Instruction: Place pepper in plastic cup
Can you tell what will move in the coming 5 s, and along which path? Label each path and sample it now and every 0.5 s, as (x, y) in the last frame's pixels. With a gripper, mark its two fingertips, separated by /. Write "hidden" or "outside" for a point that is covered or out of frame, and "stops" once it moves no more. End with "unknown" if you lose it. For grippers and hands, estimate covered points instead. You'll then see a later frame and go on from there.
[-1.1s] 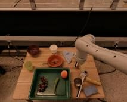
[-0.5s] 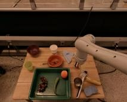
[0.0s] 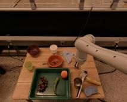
robot's right gripper: (81, 73)/(72, 62) (81, 73)/(72, 62) (81, 73)/(72, 62) (81, 73)/(71, 62) (71, 76)/(59, 67) (63, 83)/(50, 75) (63, 86)/(51, 79) (63, 86)/(51, 79) (63, 87)/(51, 81) (62, 87)/(51, 83) (58, 86)/(55, 84)

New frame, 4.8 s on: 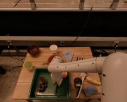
green chili pepper: (56, 86) (56, 86) (55, 84) (50, 75) (48, 71) (46, 69) (41, 65) (35, 64) (30, 64) (28, 65) (27, 65)
robot's right gripper: (60, 87)/(54, 84) (57, 85)/(56, 84) (56, 83)/(55, 82) (50, 74)/(49, 73) (49, 71)/(48, 70) (47, 69)/(47, 68) (42, 64)/(41, 64) (35, 64)/(35, 64) (31, 65)/(30, 64) (33, 66)/(24, 64) (34, 67)/(20, 64)

